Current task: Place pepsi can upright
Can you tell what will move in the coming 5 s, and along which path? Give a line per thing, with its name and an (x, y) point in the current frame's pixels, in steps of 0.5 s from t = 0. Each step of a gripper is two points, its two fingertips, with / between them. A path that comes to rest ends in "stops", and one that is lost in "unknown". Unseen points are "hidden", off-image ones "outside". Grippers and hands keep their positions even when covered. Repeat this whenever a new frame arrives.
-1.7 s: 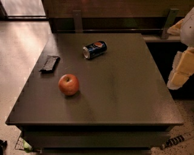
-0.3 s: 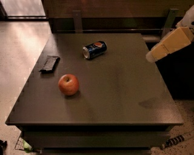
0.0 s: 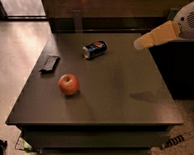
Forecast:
robot gripper: (137, 45)/(179, 27) (127, 27)/(168, 33) (123, 20)/(164, 35) (122, 18)/(164, 35) (115, 20)/(160, 34) (109, 21)/(155, 35) (110, 21)/(151, 40) (110, 19)/(146, 45) (110, 16)/(144, 45) (107, 16)/(140, 45) (100, 16)/(132, 45)

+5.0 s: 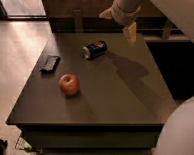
robot gripper: (100, 16)/(132, 45) (95, 20)/(124, 50) (92, 22)/(118, 53) (89, 24)/(112, 55) (85, 25)/(106, 58) (90, 26)/(107, 59) (87, 29)/(106, 59) (83, 35)/(104, 60) (84, 45)/(104, 61) (86, 46)/(98, 58) (87, 46)/(96, 56)

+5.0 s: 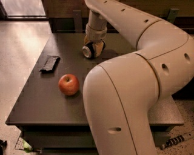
blue Pepsi can: (94, 49) (94, 49) (98, 44) (100, 34) (100, 26) (99, 20) (98, 15) (99, 17) (100, 17) (98, 19) (95, 22)
robot gripper: (87, 46)/(96, 56) (87, 46)/(96, 56) (89, 41)/(101, 52) (91, 32)/(105, 42) (91, 26)/(106, 35) (90, 22)/(106, 29) (88, 21)/(103, 23) (89, 23)/(103, 21) (91, 24)/(104, 21) (90, 25)/(102, 22) (87, 28)/(97, 23)

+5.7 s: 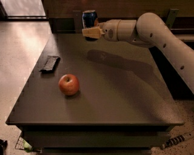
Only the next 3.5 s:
blue Pepsi can: (91, 26) (88, 33) (87, 39) (88, 44) stops
robot gripper: (83, 33)/(92, 26) (82, 41)/(90, 31) (82, 47)/(90, 36) (82, 51)/(90, 41) (83, 52)/(92, 42) (83, 52)/(91, 42) (82, 56)/(92, 40) (80, 60)/(92, 38)

